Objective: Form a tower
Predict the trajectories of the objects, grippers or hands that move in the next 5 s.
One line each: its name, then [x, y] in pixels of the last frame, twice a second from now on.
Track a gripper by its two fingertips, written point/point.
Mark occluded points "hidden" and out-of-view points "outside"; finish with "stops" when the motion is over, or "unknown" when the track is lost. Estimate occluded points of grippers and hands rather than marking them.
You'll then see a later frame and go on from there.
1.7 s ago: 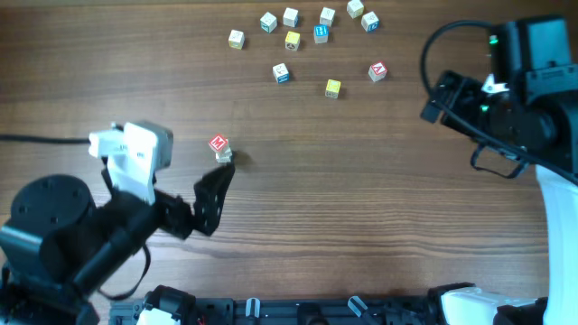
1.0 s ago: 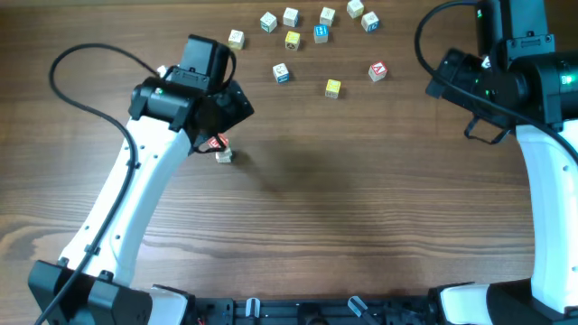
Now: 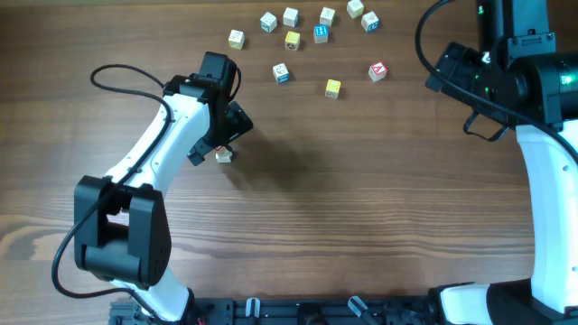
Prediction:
robot's left gripper: [201, 154]/[238, 131] [205, 158]/[242, 138] [206, 162]/[231, 148] [212, 160]/[228, 151] [214, 159]/[226, 152] [210, 161]/[231, 150] [215, 159]/[227, 152] [214, 159]/[228, 152] [203, 164]/[238, 145] [193, 166]/[225, 139] [199, 161]/[219, 144]

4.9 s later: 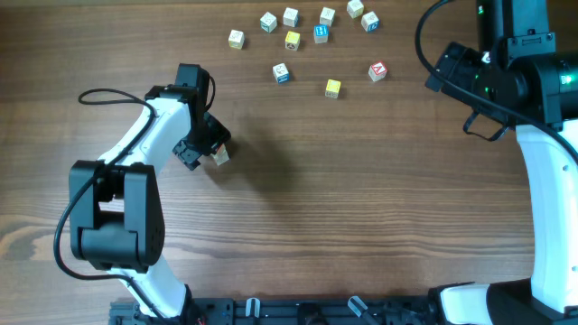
robot's left gripper: [199, 162]/[220, 144] [197, 164]/[223, 142] [204, 158]/[221, 143] [206, 156]/[219, 144] [207, 155]/[218, 145] [197, 164]/[228, 137] [190, 142]/[228, 123] [196, 127]/[234, 145] [195, 132]/[226, 157] [197, 134]/[227, 158] [198, 136]/[228, 161]

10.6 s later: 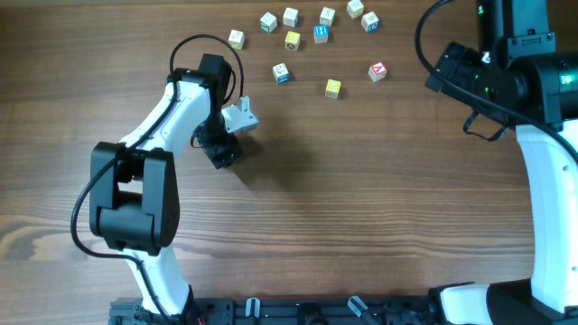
robot's left gripper: [209, 137]/[228, 165] [210, 132]/[231, 162] [210, 134]/[230, 164] [213, 142]/[227, 162] [215, 148]/[224, 162] [216, 150]/[222, 159] [211, 144]/[226, 165] [212, 139]/[231, 170] [212, 91]/[239, 131] [179, 132]/[222, 183] [10, 166]/[61, 120]
robot's right gripper: [443, 74]/[498, 100] [443, 74]/[498, 100] [443, 74]/[498, 100] [443, 74]/[498, 100] [443, 74]/[498, 100] [443, 74]/[498, 100] [443, 74]/[498, 100] [443, 74]/[498, 100] [443, 74]/[498, 100] [438, 48]/[488, 79] [268, 82]/[311, 78]

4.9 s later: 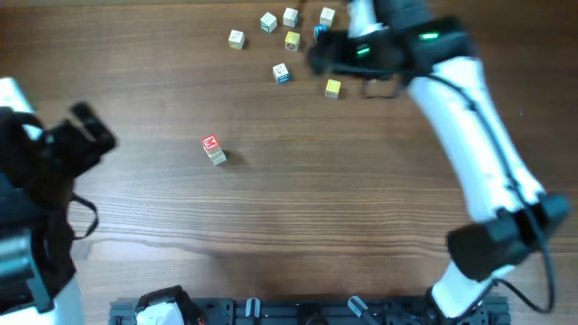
robot's left gripper: [34, 142]/[95, 109] [26, 172]/[68, 125] [30, 175]/[72, 129] stops
robot's right gripper: [307, 60]/[351, 63] [198, 109]/[240, 91] [197, 153]/[233, 132] [207, 160]/[232, 145] [210, 162]/[232, 148] [198, 155]/[233, 130] [196, 157]/[224, 138] [207, 165]/[227, 150] [210, 165]/[227, 152] [196, 163]/[229, 139] [194, 160]/[226, 136]

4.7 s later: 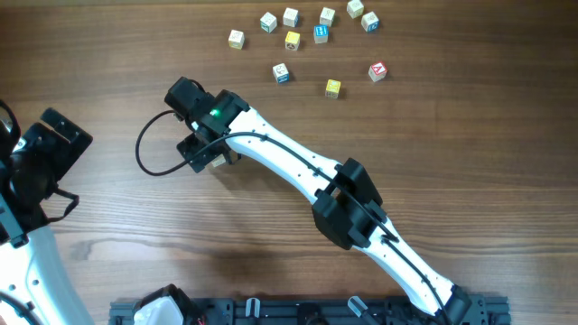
robot's right gripper: [195, 160]/[225, 137] [197, 162]/[229, 138] [208, 166]/[230, 149] [215, 161]/[224, 155] [227, 171]/[230, 160] [222, 182]/[237, 146] [217, 171]/[234, 133] [213, 172]/[227, 141] [216, 169]/[224, 150] [217, 165]/[223, 152] [217, 161]/[223, 150]

